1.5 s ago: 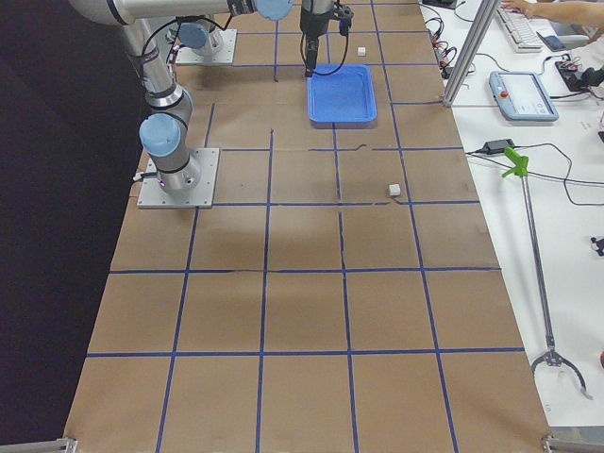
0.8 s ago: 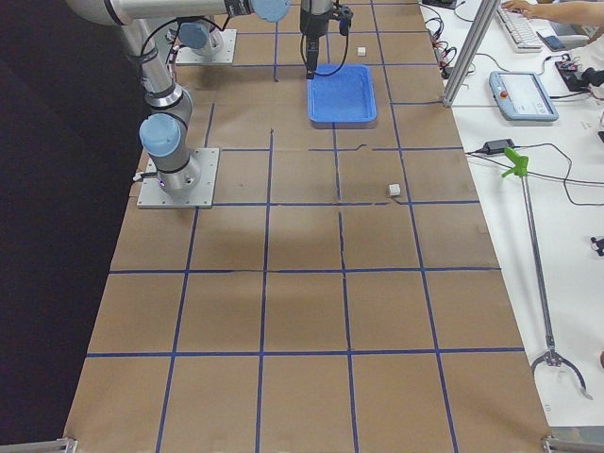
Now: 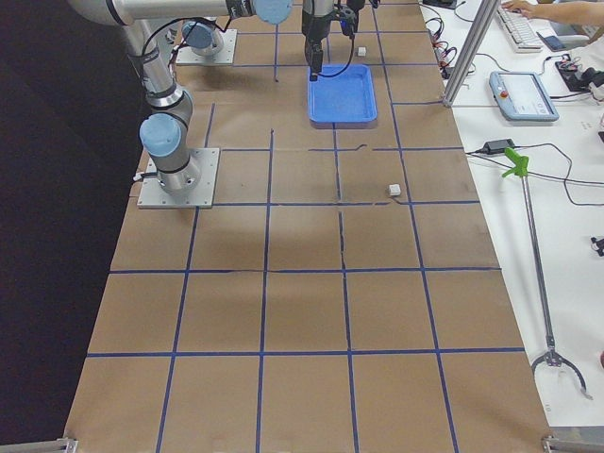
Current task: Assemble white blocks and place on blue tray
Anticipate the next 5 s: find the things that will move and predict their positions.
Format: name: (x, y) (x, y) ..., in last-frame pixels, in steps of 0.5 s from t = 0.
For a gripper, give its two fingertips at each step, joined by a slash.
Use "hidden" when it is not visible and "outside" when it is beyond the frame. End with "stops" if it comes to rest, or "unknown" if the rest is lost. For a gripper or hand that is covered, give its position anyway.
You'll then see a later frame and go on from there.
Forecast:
small white block: (361, 51) hidden hidden hidden hidden hidden (341, 73) (340, 83) (339, 89) (338, 91) hidden
robot's left gripper: (350, 27)/(351, 39) (357, 40)/(357, 52) (357, 47)/(357, 54) (357, 50)/(358, 54) (357, 45)/(357, 49) (345, 57)/(341, 61) (341, 71)/(333, 73) (342, 83)/(335, 84) (343, 87)/(331, 89) (350, 71)/(330, 75) (339, 28)/(317, 31)
robot's right gripper: (310, 63)/(313, 81) (310, 68)/(323, 85) (320, 92)/(343, 107) (353, 128)/(383, 131) (387, 155)/(415, 153) (386, 178)/(411, 175) (380, 187)/(404, 185) (382, 188)/(401, 187) (388, 188)/(398, 187) (392, 179)/(401, 178) (378, 155)/(388, 154)

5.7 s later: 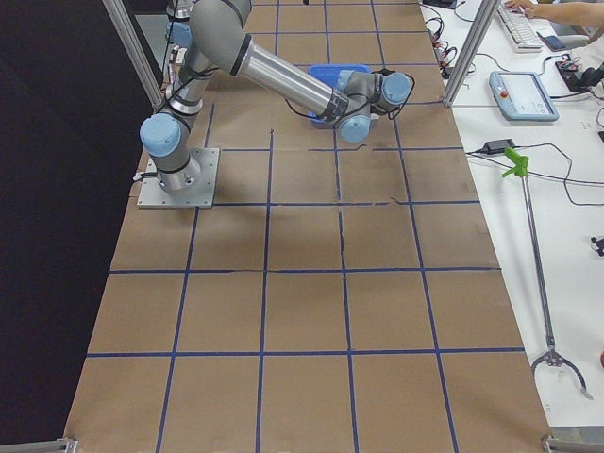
small white block: (375, 115) (364, 109) (353, 103) (344, 99) (340, 98) stops
robot's left gripper: outside/(307, 5) outside outside stops
robot's right gripper: (368, 107)/(377, 107) (357, 93)/(366, 93) (343, 96)/(351, 97) (339, 96)/(347, 96) (336, 95)/(344, 96) stops

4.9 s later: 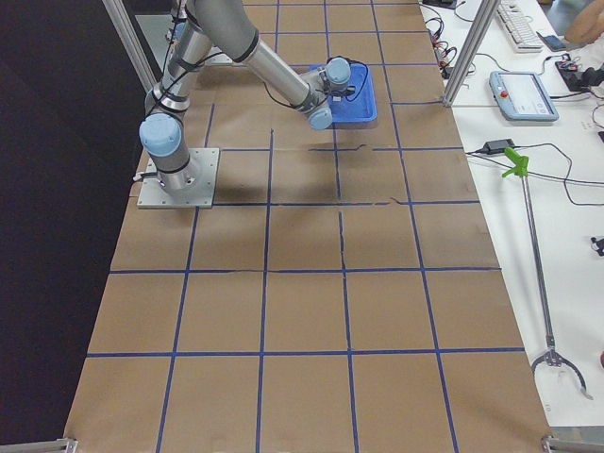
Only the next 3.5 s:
robot's right gripper: (333, 96)/(340, 96) (332, 95)/(340, 96) (329, 95)/(343, 95) (327, 94)/(345, 96) (329, 93)/(349, 98) (328, 91)/(347, 101) (338, 96)/(355, 112) (347, 90)/(360, 109)

